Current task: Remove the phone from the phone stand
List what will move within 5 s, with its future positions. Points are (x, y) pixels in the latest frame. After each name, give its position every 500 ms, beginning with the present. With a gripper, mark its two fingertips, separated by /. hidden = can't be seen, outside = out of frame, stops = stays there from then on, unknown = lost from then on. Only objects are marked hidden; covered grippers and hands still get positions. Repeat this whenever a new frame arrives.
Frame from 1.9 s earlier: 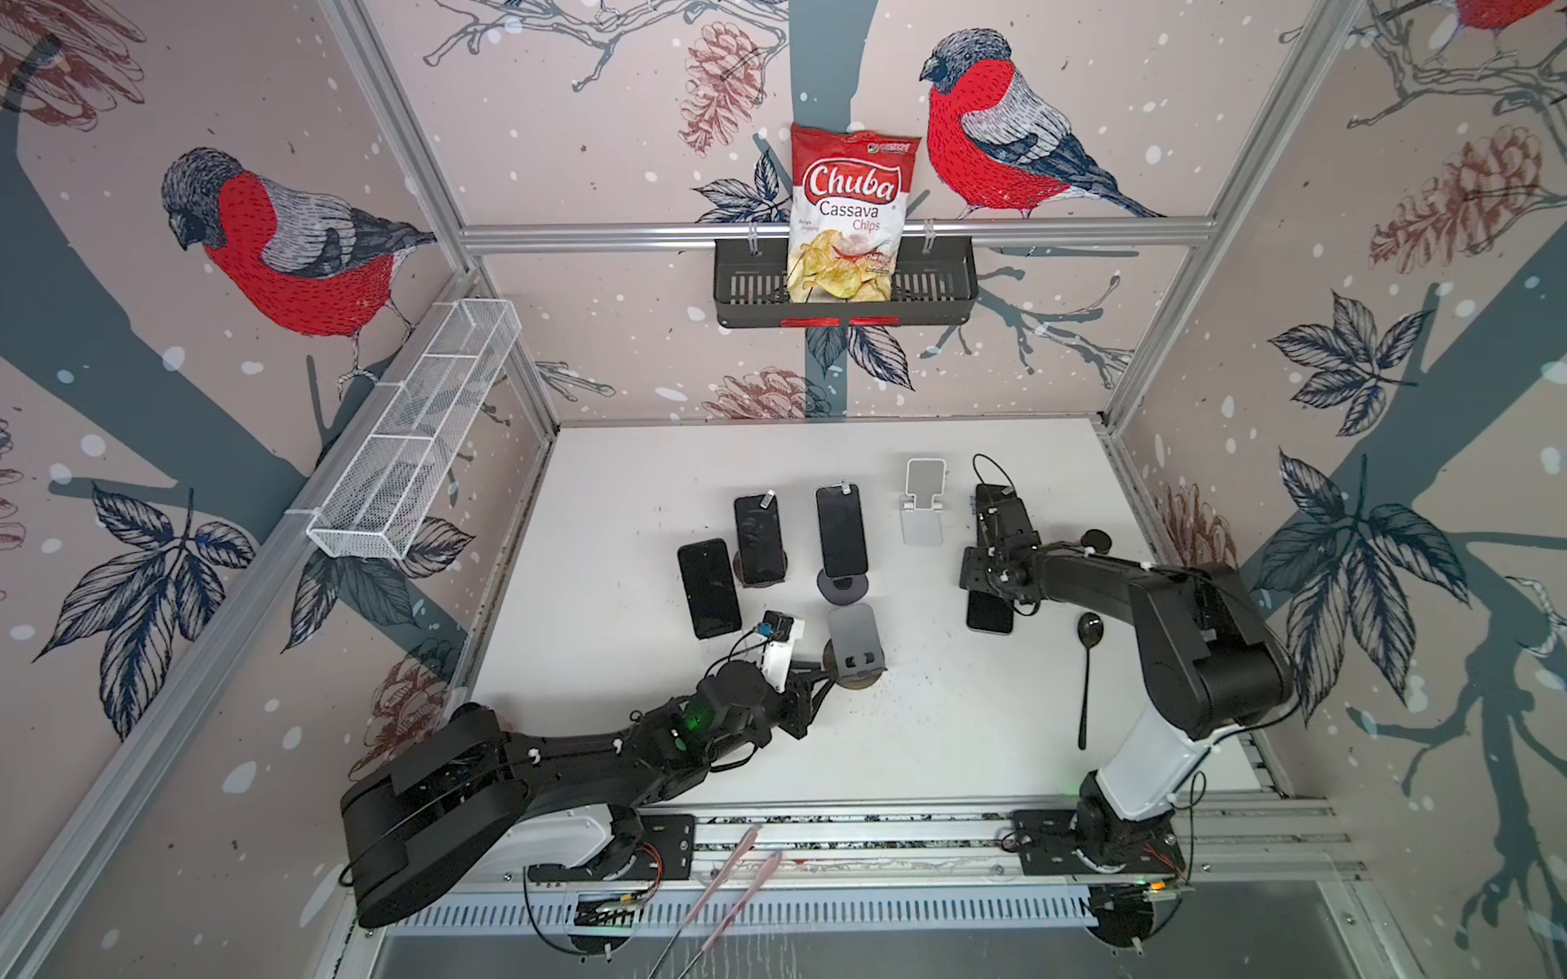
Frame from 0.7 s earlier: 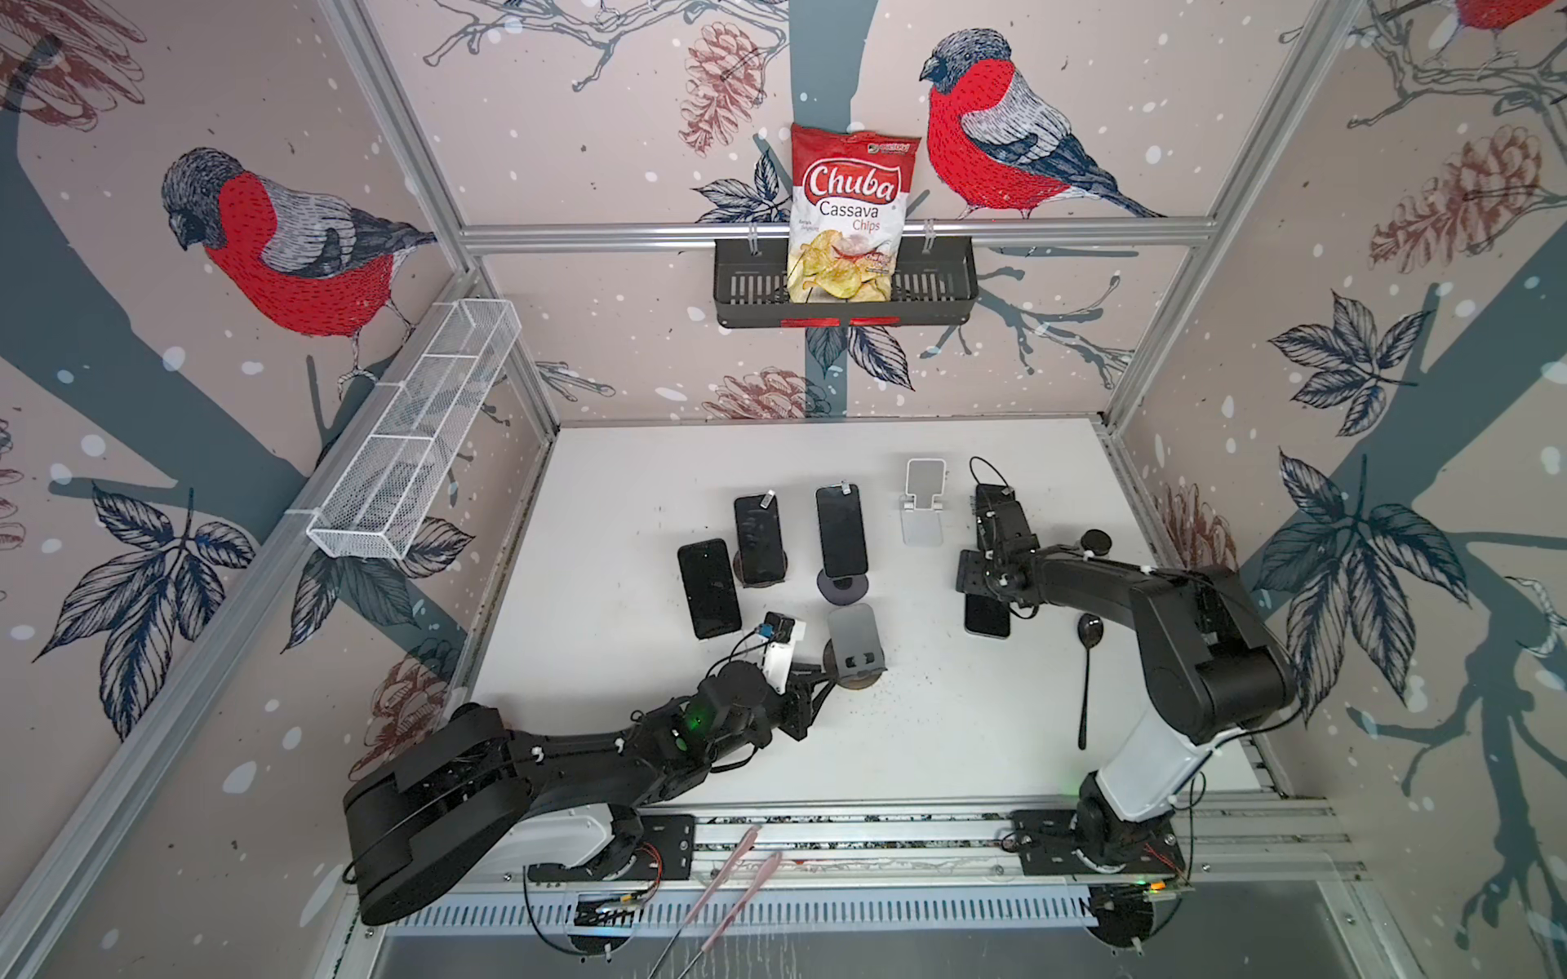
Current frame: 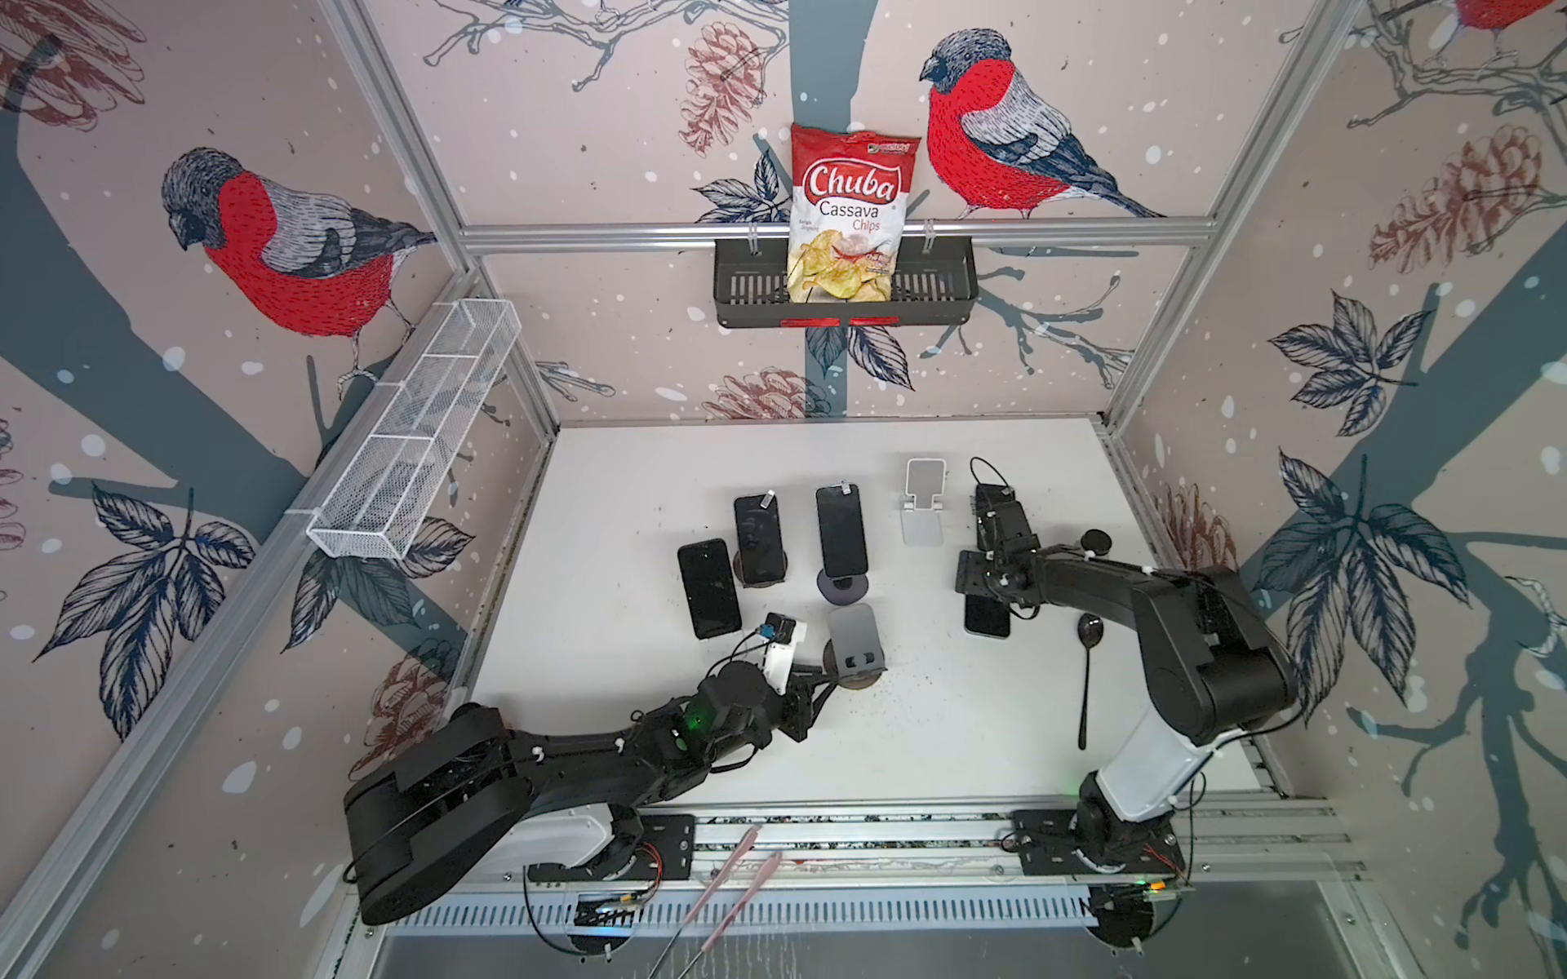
grey phone stand with wooden base: (854, 646) (854, 646) (854, 646) (854, 646) (854, 646) (854, 646) (854, 646) (854, 646) (854, 646) (866, 637) (892, 623)
robot's right gripper: (966, 578)/(1010, 584) (966, 579)/(1013, 586) (943, 558)/(992, 558) (897, 574)/(946, 565) (847, 607)/(901, 588) (822, 624)/(875, 600) (825, 631)/(878, 609) (828, 633)/(872, 613) (829, 630)/(867, 613) (839, 619)/(875, 606) (867, 601)/(903, 593)

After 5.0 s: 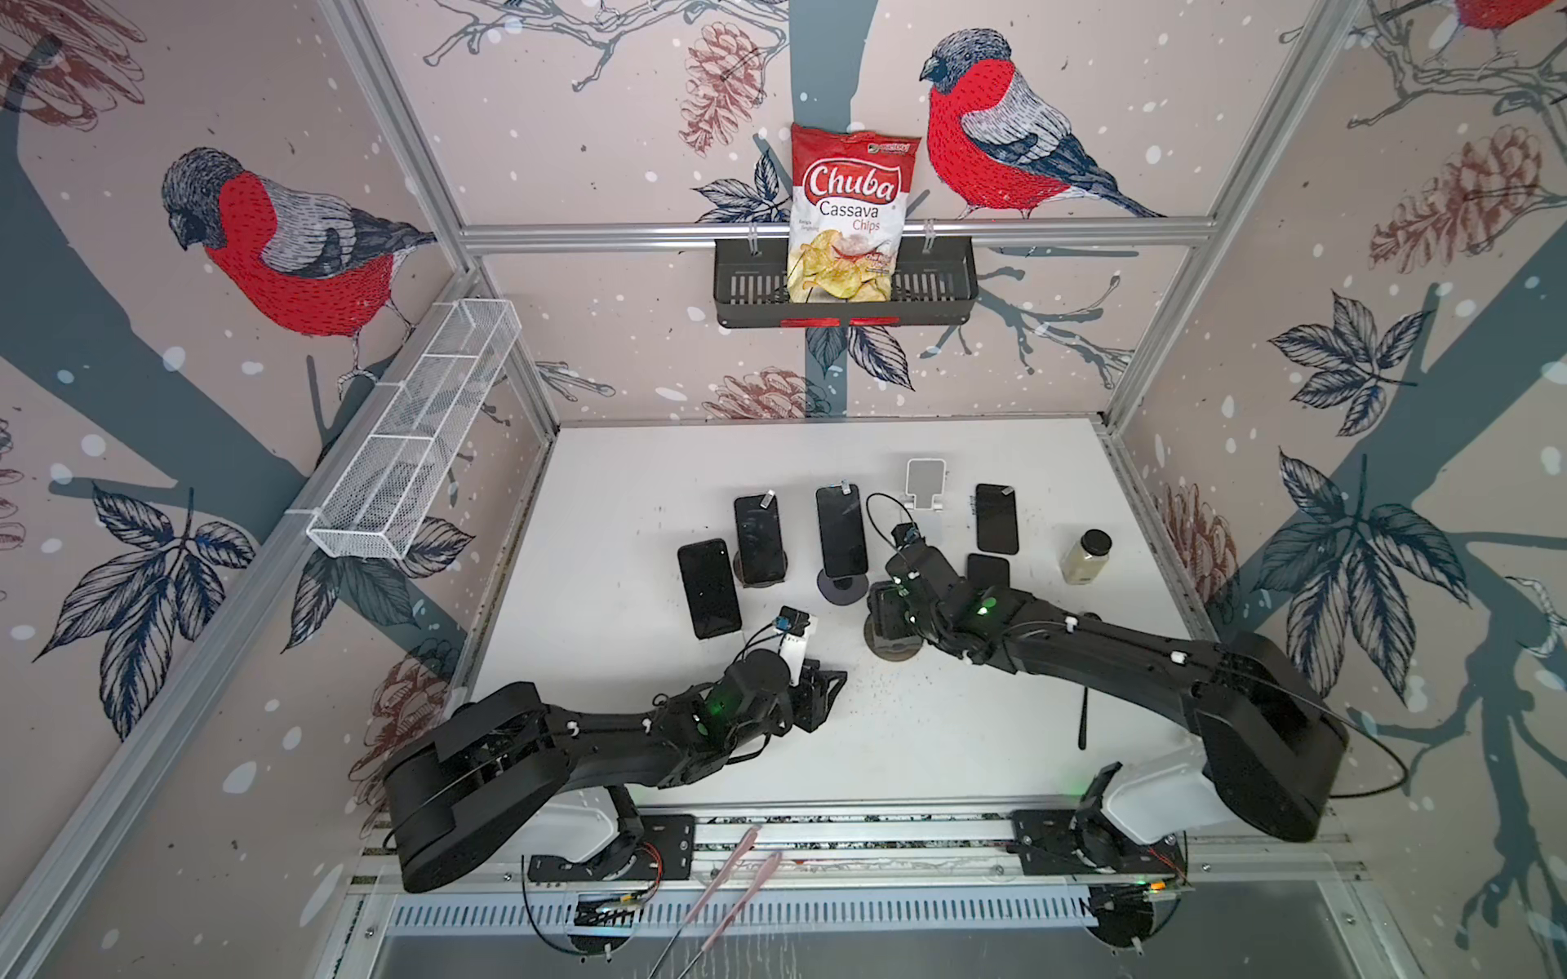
grey phone stand with wooden base: (894, 622) (920, 599) (935, 580) stops
robot's left gripper: (820, 665)/(846, 676) (830, 658)/(855, 670) (837, 643)/(868, 657) (832, 629)/(864, 639) (830, 628)/(861, 638) (823, 627)/(855, 636) (815, 617)/(848, 623) stops
robot's right gripper: (870, 599)/(906, 591) (902, 572)/(938, 568) (916, 547)/(950, 547) (919, 536)/(953, 535) (915, 544)/(949, 542) (908, 539)/(943, 538) (912, 527)/(955, 526) (910, 530)/(964, 529) (902, 562)/(954, 562) (908, 559)/(947, 560) (911, 551)/(946, 552)

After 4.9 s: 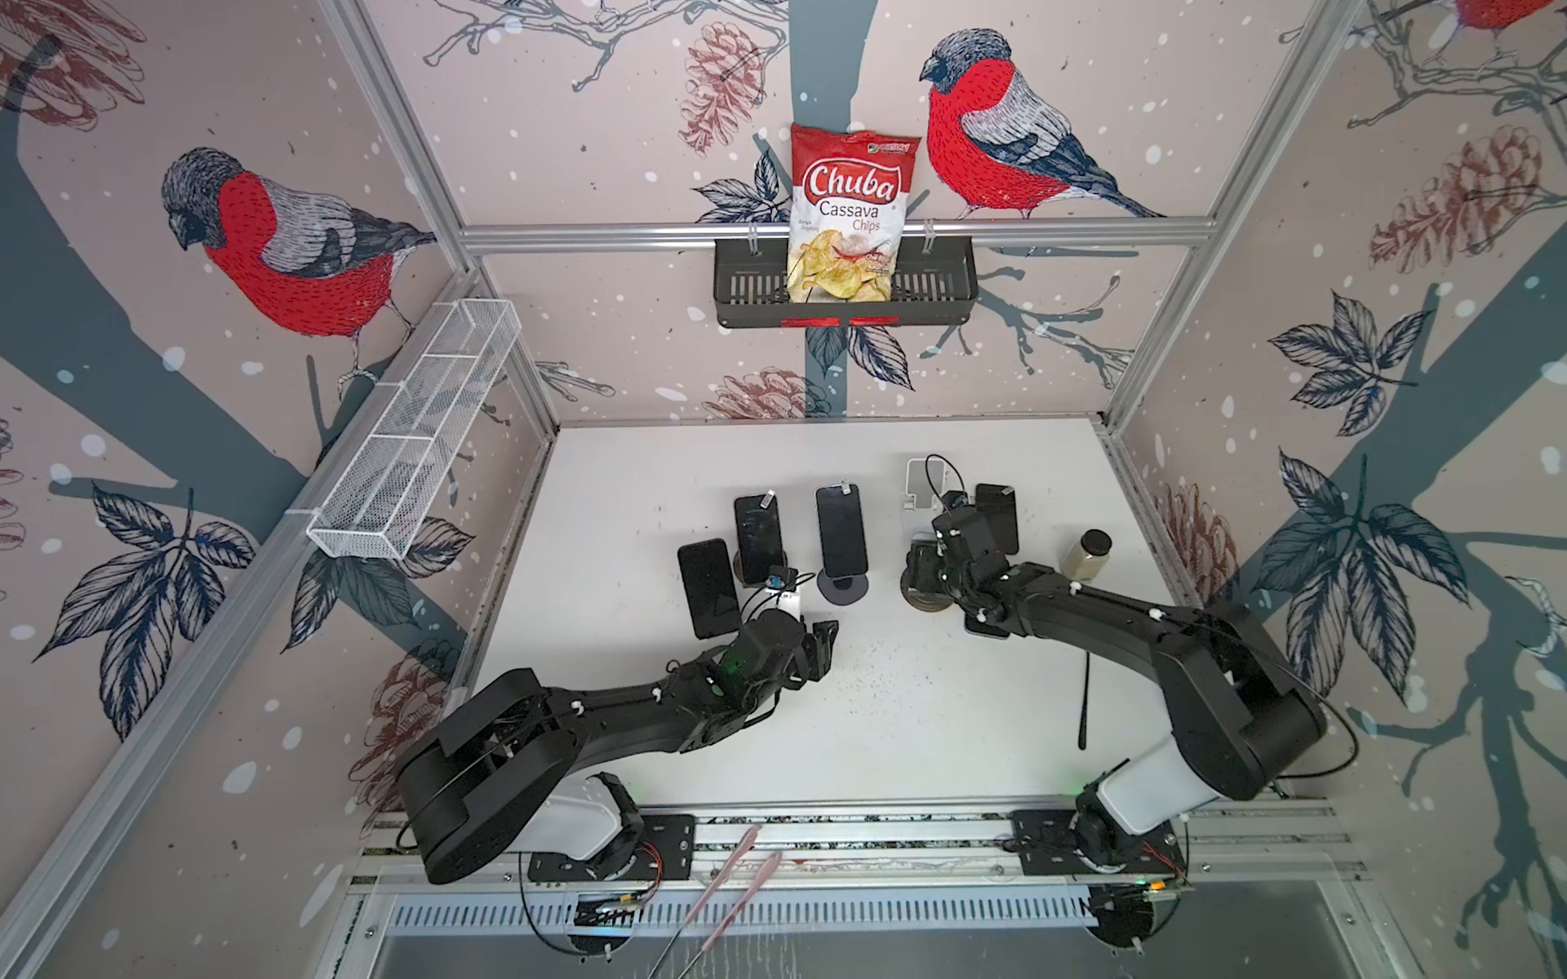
robot's left gripper: (805, 619)/(837, 625) (804, 619)/(836, 625) (805, 617)/(837, 623) (806, 610)/(839, 617) (797, 601)/(842, 612) (807, 576)/(857, 595) (811, 575)/(859, 595) (815, 586)/(861, 609) (814, 598)/(858, 622) stops
robot's right gripper: (911, 555)/(946, 556) (912, 543)/(948, 544) (904, 539)/(952, 541) (912, 505)/(965, 506) (863, 503)/(915, 494) (833, 514)/(884, 502) (817, 534)/(867, 520) (811, 556)/(860, 540) (811, 569)/(860, 554) (813, 544)/(864, 531) (812, 570)/(860, 555)

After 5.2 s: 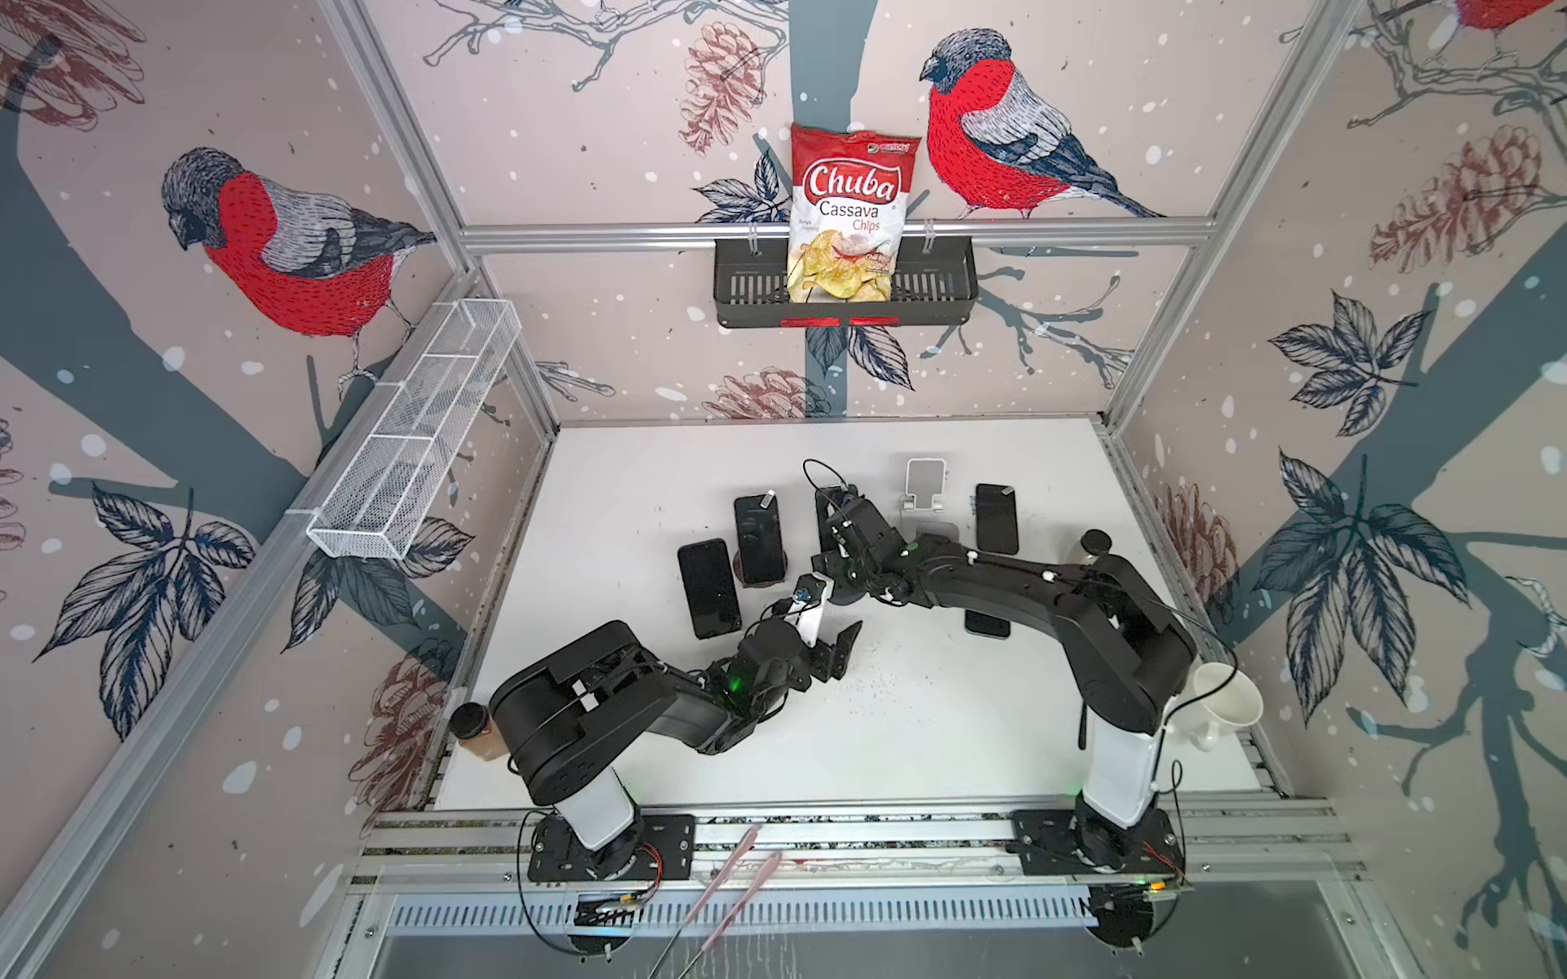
robot's right gripper: (814, 571)/(857, 559) (820, 575)/(856, 565) (826, 577)/(860, 567) (826, 581)/(859, 572) (827, 585)/(860, 576) (829, 589)/(866, 579) (828, 587)/(869, 575) (825, 573)/(874, 559) (830, 546)/(881, 533) (829, 536)/(879, 523) (826, 528)/(873, 517)

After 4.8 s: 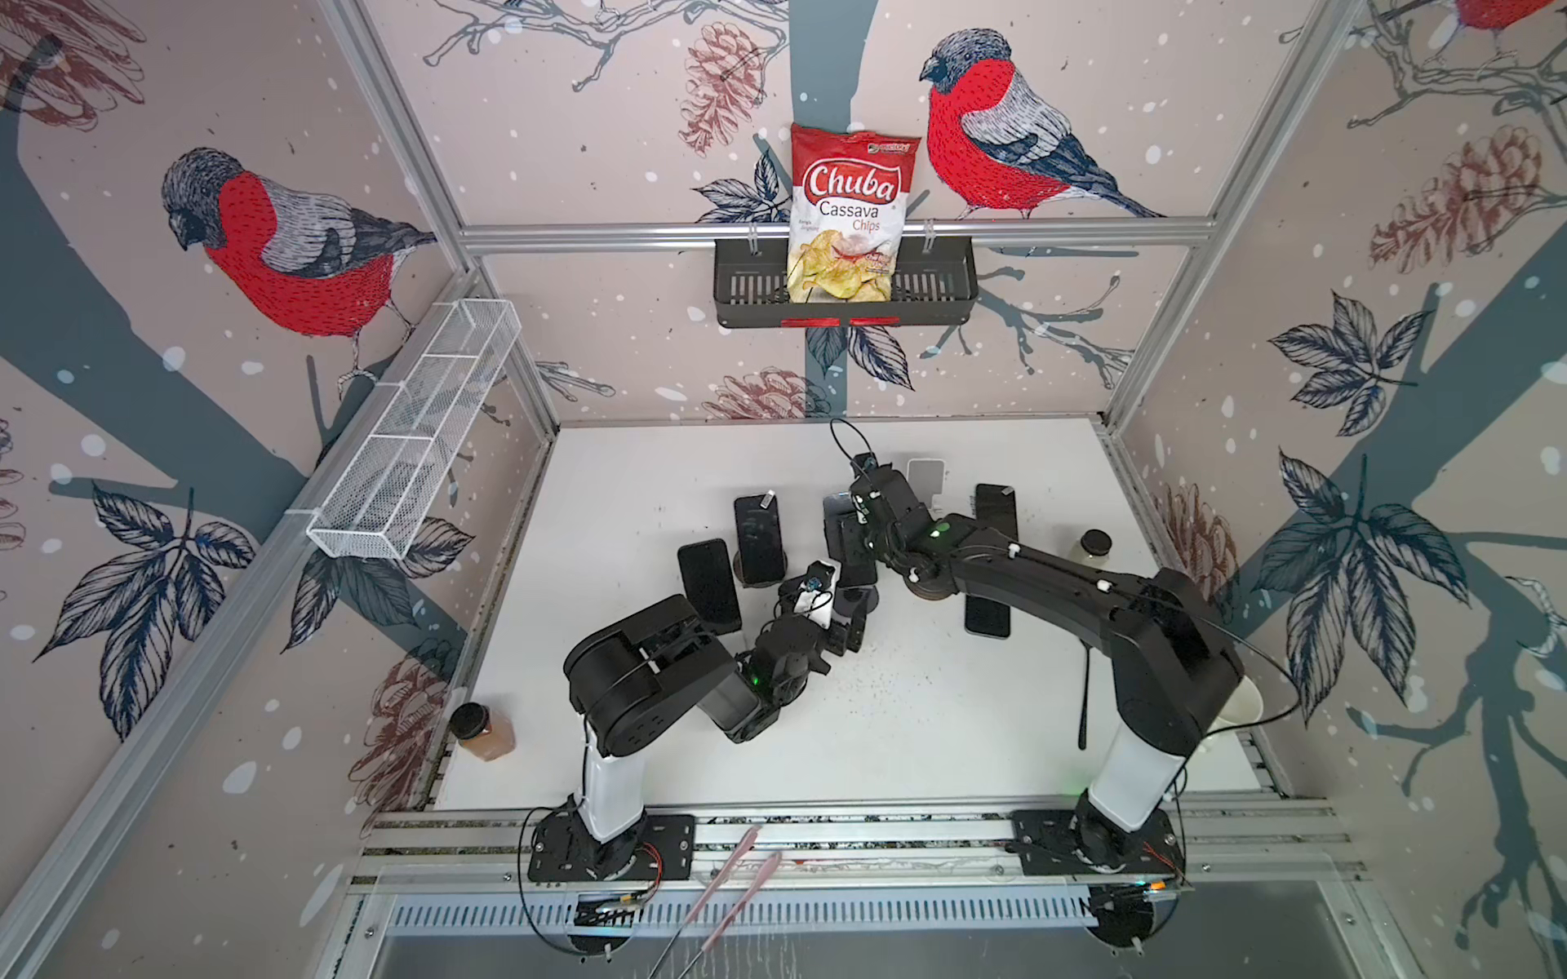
robot's left gripper: (818, 572)/(868, 594) (818, 572)/(868, 592) (816, 573)/(866, 593) (815, 573)/(865, 593) (815, 575)/(864, 598) (816, 589)/(861, 616) (817, 601)/(860, 633) stops
robot's right gripper: (826, 529)/(875, 517) (829, 530)/(870, 519) (833, 531)/(866, 523) (828, 530)/(877, 517) (837, 542)/(893, 530) (850, 578)/(904, 562) (849, 595)/(901, 570) (831, 593)/(883, 570) (821, 574)/(877, 563) (810, 559)/(866, 556) (820, 559)/(877, 556)

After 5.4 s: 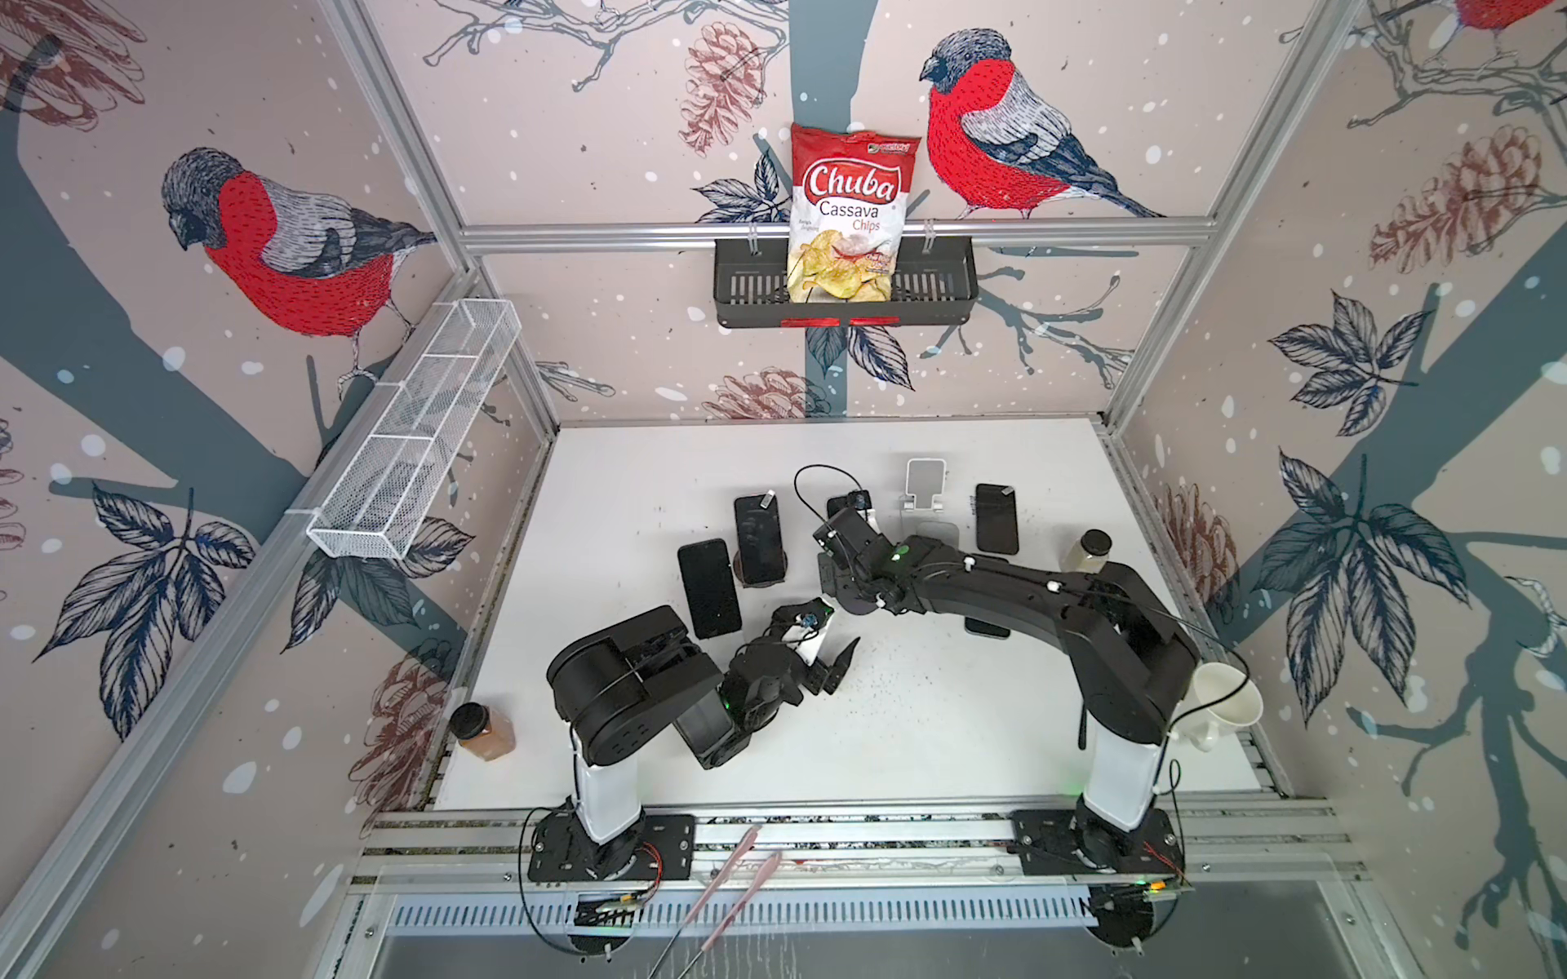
black phone with white sticker: (850, 538) (851, 538) (853, 538) (854, 538) (854, 538) (854, 538) (855, 538) (860, 534) (879, 528) (916, 535) (948, 562)
robot's left gripper: (815, 604)/(857, 639) (816, 605)/(858, 639) (828, 586)/(872, 614) (823, 577)/(870, 602) (816, 585)/(862, 610) (815, 586)/(861, 611) (815, 587)/(861, 612) (816, 586)/(862, 611) (819, 582)/(865, 608) stops
robot's right gripper: (831, 566)/(887, 557) (829, 555)/(885, 549) (827, 526)/(883, 523) (831, 521)/(880, 518) (822, 527)/(874, 523) (828, 528)/(869, 524) (833, 529)/(872, 524) (837, 519)/(876, 514) (857, 513)/(897, 508) (893, 516)/(934, 514) (934, 541)/(975, 542)

